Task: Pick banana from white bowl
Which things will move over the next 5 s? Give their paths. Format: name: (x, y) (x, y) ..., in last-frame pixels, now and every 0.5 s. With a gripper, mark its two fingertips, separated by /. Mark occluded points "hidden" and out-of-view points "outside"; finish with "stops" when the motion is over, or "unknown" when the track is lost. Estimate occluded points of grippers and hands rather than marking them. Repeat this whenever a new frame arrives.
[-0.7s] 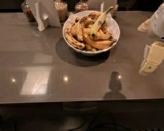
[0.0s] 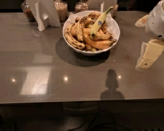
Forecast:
robot gripper: (136, 25)/(137, 69) (124, 13)/(128, 58) (113, 1)/(120, 46) (114, 0)/(121, 45) (114, 0)/(120, 43) (114, 0)/(119, 38) (107, 6)/(116, 30) (102, 12)/(112, 25) (100, 14)/(110, 27) (97, 16)/(109, 31) (94, 17)/(105, 32)

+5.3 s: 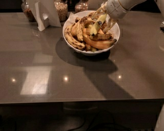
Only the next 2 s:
robot gripper: (91, 18)/(103, 32) (90, 21)/(100, 31) (92, 23)/(99, 31) (94, 23)/(101, 31) (97, 22)/(104, 30)

